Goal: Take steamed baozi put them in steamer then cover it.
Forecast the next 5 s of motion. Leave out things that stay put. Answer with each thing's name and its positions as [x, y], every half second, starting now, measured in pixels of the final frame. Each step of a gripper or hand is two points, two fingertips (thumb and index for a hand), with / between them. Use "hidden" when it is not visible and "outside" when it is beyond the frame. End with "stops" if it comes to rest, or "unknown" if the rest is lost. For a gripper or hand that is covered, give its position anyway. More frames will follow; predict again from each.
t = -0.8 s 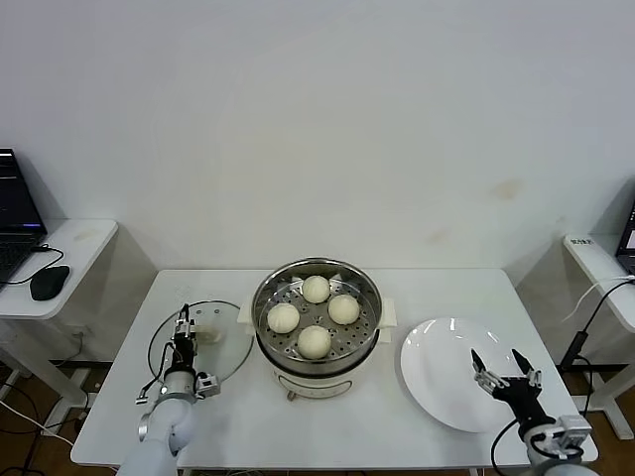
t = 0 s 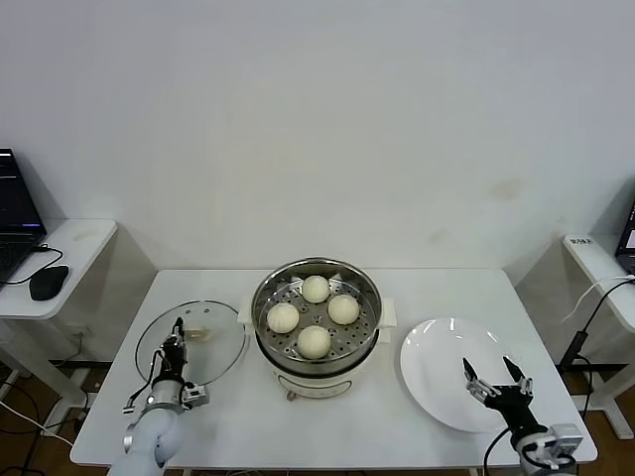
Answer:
glass lid with cream handle: [190, 344] [191, 328] [191, 312] [213, 301] [268, 296] [307, 296] [316, 302] [316, 306] stops
human hand: outside outside outside outside outside outside outside outside [17, 247]/[35, 246] [27, 260]/[49, 257] [35, 270]/[61, 266]
robot's left gripper: [186, 318]/[187, 320] [157, 307]/[158, 309] [139, 285]/[140, 288] [192, 264]/[193, 266] [259, 249]/[260, 251] [298, 259]/[298, 261] [308, 266]/[309, 268] [307, 268]/[308, 270] [311, 273]/[311, 276] [311, 273]/[311, 276] [312, 266]/[315, 287]

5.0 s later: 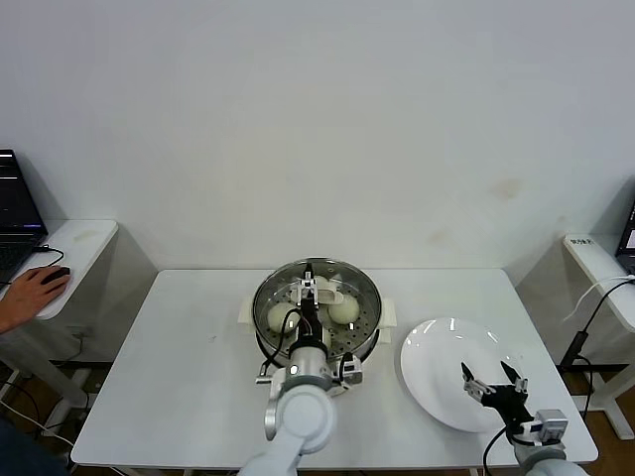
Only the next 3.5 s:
robot's left gripper: [312, 266]/[315, 287] [312, 264]/[318, 294] [308, 266]/[315, 296] [283, 267]/[295, 297] [205, 268]/[242, 293] [168, 341]/[214, 351] [162, 385]/[207, 390] [160, 394]/[205, 398]
robot's right gripper: [506, 365]/[468, 363] [506, 365]/[468, 364] [505, 366]/[468, 365] [499, 363]/[461, 363] [490, 349]/[452, 352] [472, 351]/[434, 356] [463, 355]/[425, 360] [462, 355]/[424, 361]

